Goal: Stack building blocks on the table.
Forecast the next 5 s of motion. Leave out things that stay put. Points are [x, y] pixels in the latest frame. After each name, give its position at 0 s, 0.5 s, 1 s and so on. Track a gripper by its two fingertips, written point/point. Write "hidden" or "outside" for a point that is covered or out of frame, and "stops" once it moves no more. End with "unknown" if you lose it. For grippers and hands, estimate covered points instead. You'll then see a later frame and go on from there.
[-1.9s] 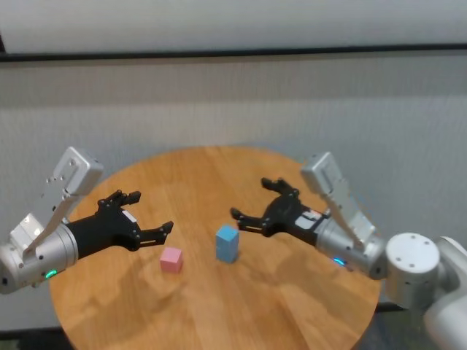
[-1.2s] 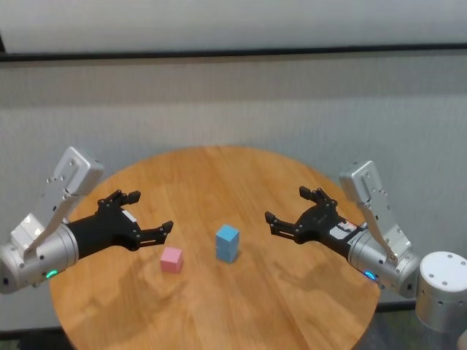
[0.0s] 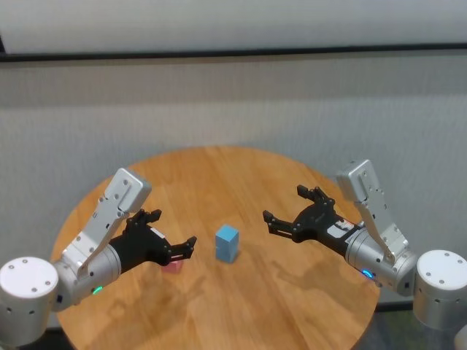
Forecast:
robot's left gripper: [155, 210]/[188, 235] [156, 219]/[190, 243] [163, 229]/[197, 253] [160, 231]/[194, 254] [157, 232]/[191, 255] [157, 236]/[190, 258] [157, 239]/[190, 262] [156, 242]/[188, 263] [153, 243]/[186, 264] [156, 245]/[186, 264] [162, 248]/[182, 262]

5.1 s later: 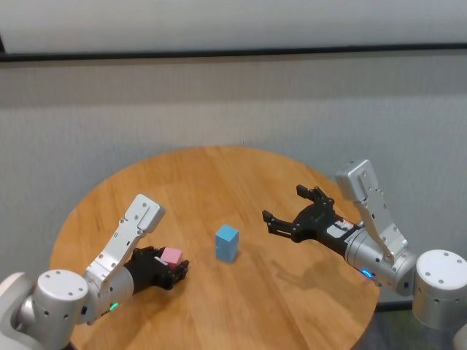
pink cube: [171, 260] [170, 251] [173, 222] [198, 210] [216, 213] [228, 216] [230, 219] [230, 221] stops
robot's left gripper: [163, 249]/[181, 261] [163, 240]/[176, 249] [174, 213]/[186, 224] [197, 202]/[209, 213] [214, 203]/[226, 214] [226, 205]/[237, 217] [227, 209]/[239, 220] [228, 211]/[239, 222] [229, 213]/[241, 224] stops

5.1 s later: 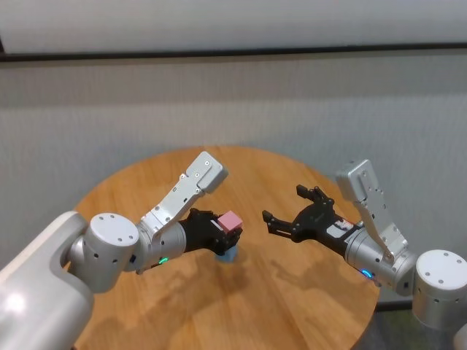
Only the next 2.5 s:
robot's left gripper: [227, 215]/[239, 226] [226, 212]/[239, 224] [222, 204]/[243, 223] [209, 183]/[239, 209] [177, 166]/[209, 192] [165, 164]/[198, 190]

